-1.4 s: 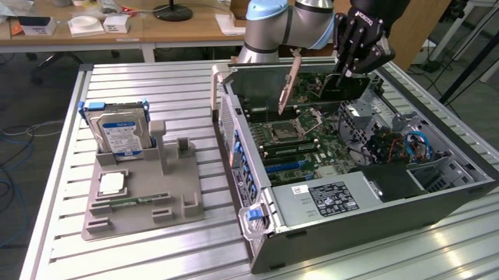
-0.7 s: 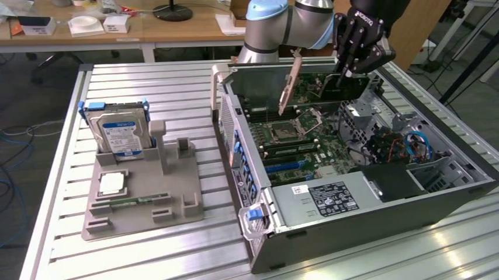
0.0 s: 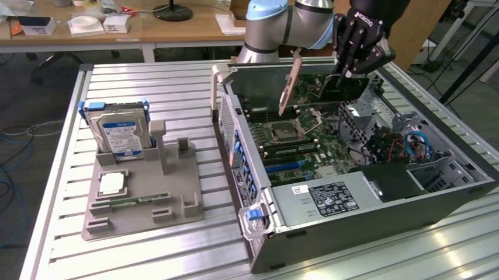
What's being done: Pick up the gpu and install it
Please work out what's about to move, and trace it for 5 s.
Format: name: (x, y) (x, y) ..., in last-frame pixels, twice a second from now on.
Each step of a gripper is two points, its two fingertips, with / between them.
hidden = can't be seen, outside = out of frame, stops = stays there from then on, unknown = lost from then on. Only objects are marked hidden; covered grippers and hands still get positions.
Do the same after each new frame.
graphics card: (325, 87) (325, 89) (324, 90) (323, 92) (322, 94) (322, 95) (321, 96) (321, 97) (321, 97) (320, 99) (319, 101)
gripper: (336, 81)/(340, 87) (335, 83)/(339, 88) (334, 84)/(339, 90) (334, 86)/(338, 92) (333, 88)/(337, 94) (332, 90)/(336, 96) (332, 91)/(336, 96) (332, 91)/(336, 96) (331, 92)/(336, 97) (331, 94)/(335, 99) (330, 96)/(334, 102)

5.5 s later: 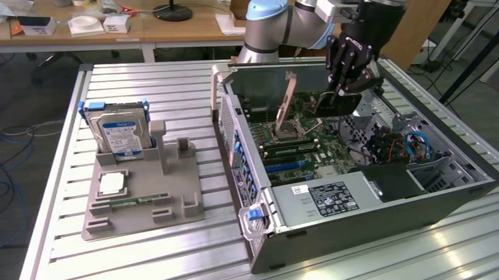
graphics card: (319, 103) (319, 105) (318, 107) (318, 108) (317, 110) (317, 110) (317, 111) (317, 112) (316, 113) stops
gripper: (330, 98)/(334, 104) (330, 100)/(334, 105) (329, 101)/(333, 107) (328, 104)/(333, 109) (328, 105)/(332, 110) (328, 105)/(332, 111) (328, 105)/(332, 111) (328, 106)/(332, 112) (327, 108)/(331, 113) stops

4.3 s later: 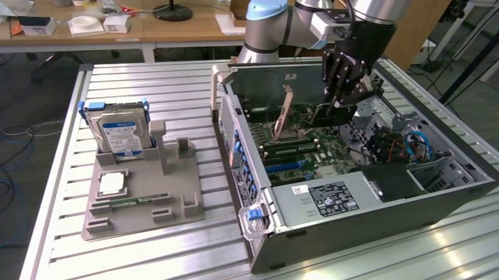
graphics card: (315, 114) (315, 116) (314, 117) (314, 117) (314, 119) (313, 120) (311, 122) (309, 124) (307, 126) stops
gripper: (326, 109)/(330, 115) (325, 111)/(329, 117) (326, 112)/(330, 117) (325, 112)/(329, 118) (325, 113)/(329, 119) (324, 115)/(328, 120) (322, 116)/(325, 122) (319, 118)/(323, 124) (318, 120)/(321, 125) stops

